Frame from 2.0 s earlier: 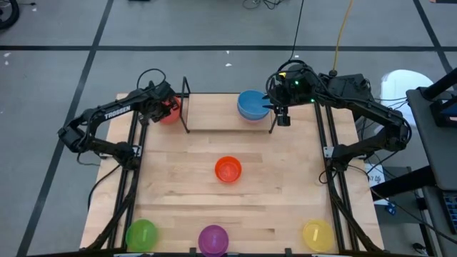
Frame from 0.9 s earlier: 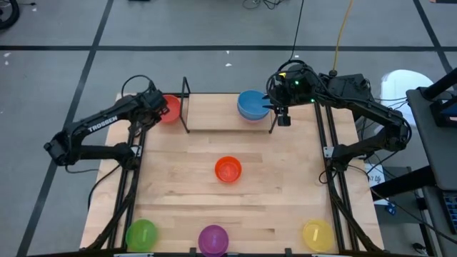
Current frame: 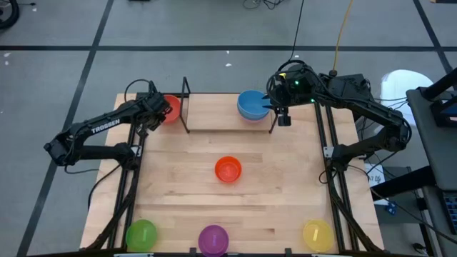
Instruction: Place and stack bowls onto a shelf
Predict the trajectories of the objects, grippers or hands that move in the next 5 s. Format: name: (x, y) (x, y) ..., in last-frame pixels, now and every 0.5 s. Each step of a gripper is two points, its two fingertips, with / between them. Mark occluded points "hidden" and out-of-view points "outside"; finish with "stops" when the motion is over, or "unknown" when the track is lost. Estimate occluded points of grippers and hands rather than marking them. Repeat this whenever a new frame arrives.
red bowl: (169, 109) (169, 109) (169, 108) (169, 108) (169, 107) (170, 104) (170, 103) (170, 102) (170, 102) (171, 100) (171, 98)
robot's left gripper: (159, 123)/(161, 121) (158, 122)/(160, 120) (158, 122)/(160, 120) (157, 123)/(160, 121) (161, 123)/(163, 121) (159, 118)/(161, 116) (162, 117)/(164, 115) (165, 114)/(167, 112) stops

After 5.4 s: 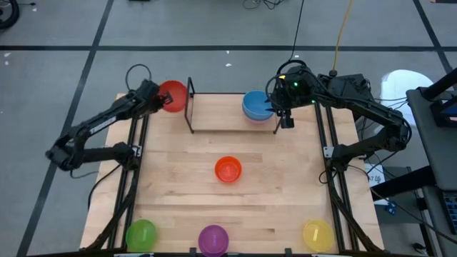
red bowl: (172, 96) (167, 87) (179, 79) (212, 75) (250, 85) (256, 93) (256, 101) stops
robot's left gripper: (161, 103)/(161, 103) (154, 92)/(154, 92) (162, 79)/(162, 79) (207, 67)/(208, 67) (235, 77)/(236, 77) (243, 85)/(243, 85) (244, 94)/(244, 94) (244, 91)/(247, 93) (246, 90)/(249, 91) (246, 85)/(249, 87) (237, 78)/(240, 80)
robot's right gripper: (266, 109)/(266, 102) (266, 109)/(266, 102) (276, 96)/(277, 89) (288, 88)/(290, 81) (297, 86)/(300, 78) (298, 86)/(301, 79) (298, 86)/(301, 79) (298, 86)/(301, 79) (298, 87)/(301, 79) (298, 86)/(301, 79) (279, 93)/(281, 86)

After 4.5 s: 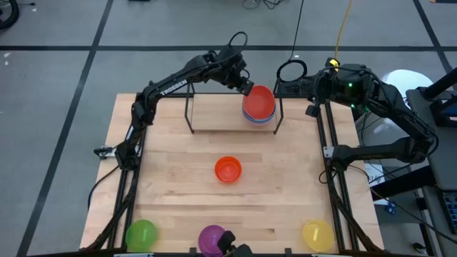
robot's left gripper: (246, 85)/(249, 87) (237, 78)/(240, 80) (197, 62)/(201, 64) (175, 60)/(179, 62) (174, 60)/(178, 62) (174, 60)/(178, 62) (174, 60)/(178, 62) (182, 79)/(185, 82) (195, 129)/(196, 133) (212, 155)/(213, 159) (216, 164)/(217, 168)
robot's right gripper: (298, 86)/(301, 79) (279, 93)/(281, 86) (251, 90)/(252, 84) (243, 89)/(245, 83) (243, 90)/(245, 84) (246, 92)/(248, 87) (249, 90)/(250, 85) (261, 98)/(262, 91) (283, 119)/(284, 113) stops

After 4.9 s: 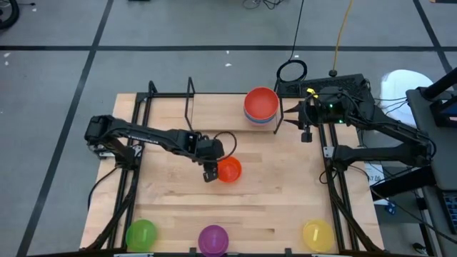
orange bowl: (228, 169) (228, 169) (228, 169) (234, 166) (234, 166) (234, 166) (234, 166) (234, 166) (230, 146) (225, 121) (221, 109)
robot's left gripper: (217, 161)/(218, 165) (219, 171)/(218, 175) (218, 177)/(217, 181) (218, 173)/(216, 177) (226, 169)/(224, 173) (226, 171)/(224, 175) (227, 173)/(225, 177) (228, 175)/(226, 178) (229, 165)/(229, 165) (227, 133)/(227, 133) (222, 120)/(222, 120)

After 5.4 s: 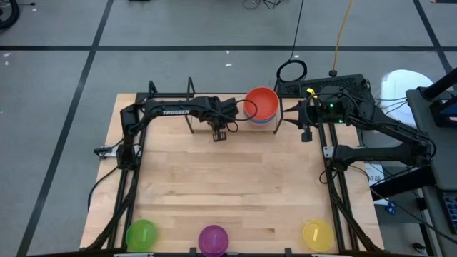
purple bowl: (214, 241) (214, 241) (214, 241) (214, 241) (214, 241) (214, 241) (214, 239) (214, 230) (217, 195) (219, 145) (219, 116)
robot's left gripper: (221, 123)/(221, 124) (222, 120)/(223, 123) (205, 149)/(207, 152) (209, 187)/(210, 190) (207, 212)/(208, 216) (212, 225)/(214, 228) (212, 225)/(214, 228) (215, 220)/(215, 221) (210, 179)/(210, 179) (218, 130)/(218, 130) (216, 102)/(216, 102)

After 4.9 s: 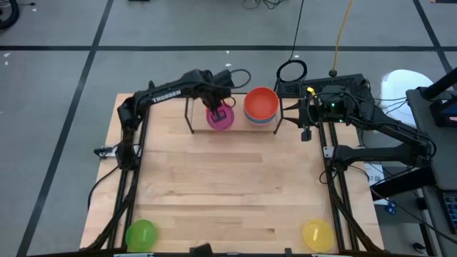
robot's left gripper: (217, 106)/(217, 106) (213, 96)/(213, 96) (211, 103)/(211, 104) (213, 102)/(213, 103) (204, 123)/(205, 125) (194, 155)/(196, 157) (165, 191)/(167, 192) (159, 201)/(161, 202) (161, 203)/(161, 203) (156, 212)/(160, 214) (152, 237)/(157, 238)

